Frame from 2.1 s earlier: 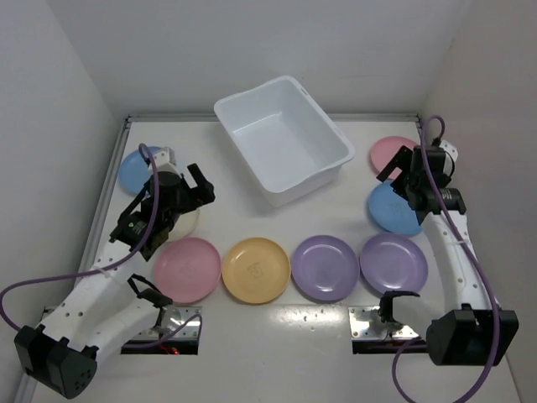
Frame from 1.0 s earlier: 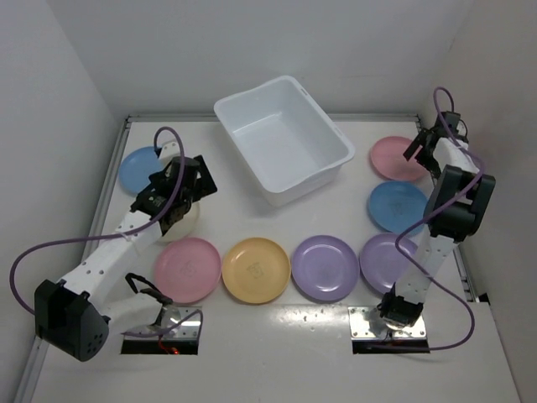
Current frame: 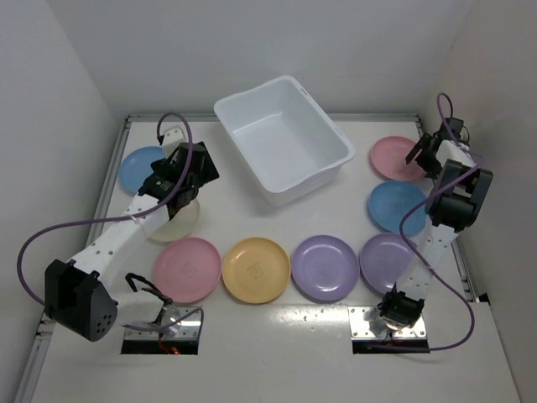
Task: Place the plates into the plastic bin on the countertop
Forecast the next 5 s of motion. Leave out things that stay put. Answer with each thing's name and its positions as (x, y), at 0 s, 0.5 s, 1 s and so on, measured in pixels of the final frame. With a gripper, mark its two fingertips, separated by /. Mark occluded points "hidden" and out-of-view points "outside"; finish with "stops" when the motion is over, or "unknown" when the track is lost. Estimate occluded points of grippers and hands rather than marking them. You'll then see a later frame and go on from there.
pink plate: (399, 159) (390, 153) (383, 129) (356, 68) (286, 129) (274, 151) (275, 160) stops
blue plate: (147, 170) (147, 170) (147, 170) (147, 170) (147, 170) (147, 170) (147, 170) (147, 170) (147, 170) (147, 170) (145, 159)
robot's left gripper: (178, 180)/(208, 168) (171, 180)/(201, 167) (168, 179)/(198, 166) (160, 178)/(188, 163) (154, 193)/(180, 175) (152, 195)/(178, 176) (150, 195)/(176, 175) (138, 205)/(161, 183) (107, 205)/(122, 183) (111, 181)/(128, 165) (118, 178)/(121, 175)
robot's right gripper: (409, 164)/(426, 176) (413, 165)/(414, 165) (410, 138)/(411, 138) (396, 73)/(396, 73) (311, 127)/(311, 127) (299, 153)/(302, 153) (289, 149)/(315, 149) (306, 113)/(337, 115) (334, 125)/(365, 129) (340, 127)/(371, 131) (349, 130)/(380, 137)

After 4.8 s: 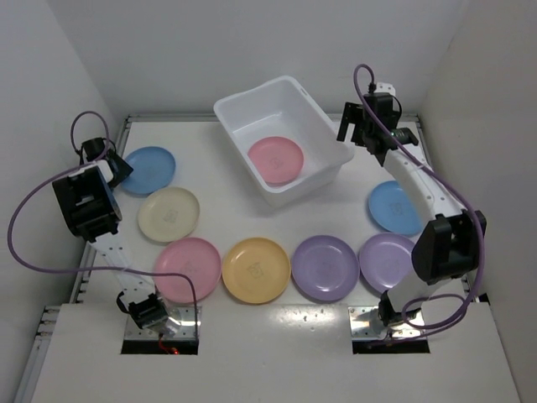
blue plate: (147, 170) (143, 143) (220, 102) (283, 105) (285, 143) (273, 159) stops
blue plate: (399, 208) (399, 208) (399, 208) (399, 208) (399, 208) (399, 208) (399, 208) (399, 208) (403, 194) (407, 177) (347, 152)
robot's left gripper: (113, 188)/(128, 175) (119, 164)/(120, 164) (172, 74)/(172, 74) (256, 117)/(256, 117) (257, 132)/(261, 132) (246, 132)/(271, 129) (199, 111)/(229, 103) (156, 191)/(179, 174) (146, 213)/(166, 192) (132, 229)/(149, 205) (129, 233)/(147, 212)
robot's right gripper: (345, 132)/(376, 137) (351, 132)/(382, 140) (359, 134)/(390, 143) (367, 136)/(398, 146) (381, 143)/(410, 156) (384, 161)/(412, 176) (398, 183)/(424, 196) (419, 208)/(440, 226) (415, 215)/(423, 223) (433, 191)/(433, 192) (400, 108)/(401, 108)

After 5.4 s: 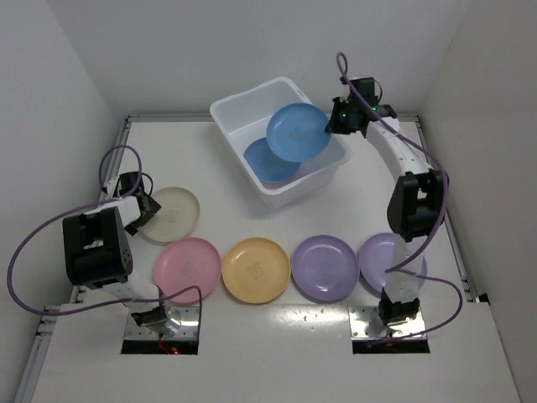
blue plate: (299, 133) (277, 152) (273, 158) stops
cream plate: (169, 214) (169, 188) (189, 138) (228, 91) (266, 128) (270, 158) stops
purple plate: (394, 264) (394, 264) (394, 264) (394, 264) (394, 264) (394, 264) (394, 264) (396, 262) (393, 260) (392, 239) (400, 183)
robot's left gripper: (136, 229)/(151, 214) (147, 204)/(147, 204) (131, 175)/(131, 175) (196, 93)/(196, 93) (250, 143)/(250, 143) (243, 138)/(270, 140) (235, 106)/(265, 108) (227, 107)/(256, 108) (216, 104)/(246, 103) (179, 101)/(210, 95) (146, 160)/(174, 147)
robot's right gripper: (329, 129)/(329, 129) (304, 145)/(309, 145) (298, 125)/(326, 126) (368, 122)/(399, 133) (408, 204)/(433, 227) (406, 245)/(424, 273) (423, 255)/(432, 285) (416, 261)/(425, 286) (414, 252)/(428, 274) (413, 260)/(417, 266) (429, 210)/(429, 211)

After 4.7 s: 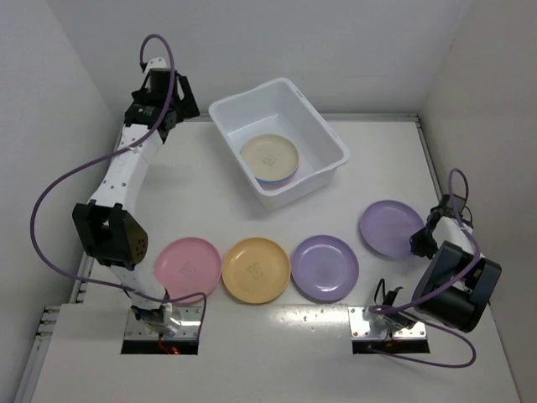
purple plate: (392, 229) (405, 155) (324, 111) (285, 134) (271, 153) stops
pink plate: (187, 269) (187, 269) (187, 269) (189, 265) (187, 238) (168, 183) (233, 124) (273, 136) (273, 152) stops
purple plate: (325, 268) (325, 268) (325, 268) (326, 268) (326, 268) (326, 268) (326, 268) (326, 268) (322, 254) (341, 198) (323, 145)
robot's left gripper: (158, 118)/(188, 109) (143, 183)/(170, 167) (143, 252)/(164, 230) (154, 272)/(172, 251) (162, 262)/(165, 258) (146, 210)/(146, 210) (185, 112)/(185, 112) (255, 137)/(255, 137) (238, 142)/(262, 140) (211, 124)/(243, 119) (187, 231)/(214, 223)
robot's right gripper: (415, 252)/(415, 252) (432, 175)/(433, 175) (353, 118)/(353, 118) (311, 132)/(311, 132) (285, 141)/(309, 142) (303, 106)/(330, 109) (364, 179)/(393, 192) (346, 254)/(372, 268) (345, 258)/(353, 263) (370, 209)/(371, 209) (363, 149)/(363, 149)

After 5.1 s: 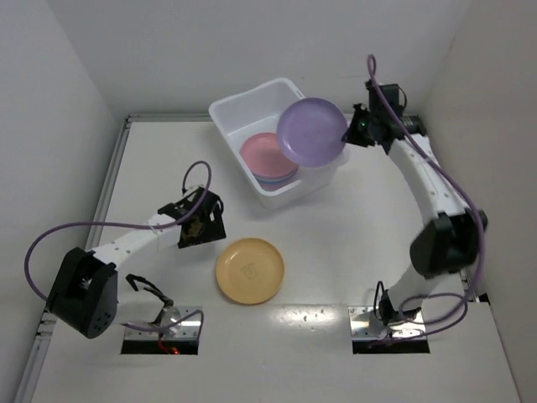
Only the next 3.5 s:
purple plate: (312, 133) (278, 142) (271, 153) stops
yellow-orange plate: (250, 270) (251, 270) (249, 253) (229, 196) (217, 149) (268, 145) (271, 151) (271, 151)
robot's left gripper: (193, 243)/(219, 237) (209, 260)/(233, 257) (230, 259)/(230, 259) (193, 200)/(193, 200) (182, 150)/(183, 150) (243, 141)/(244, 141) (234, 132)/(261, 131) (180, 147)/(212, 138)
robot's right gripper: (344, 139)/(345, 139) (298, 142)/(299, 142) (286, 141)/(312, 142) (345, 101)/(377, 111) (374, 174)/(403, 189) (375, 175)/(403, 191) (376, 173)/(403, 190) (380, 171)/(407, 189)

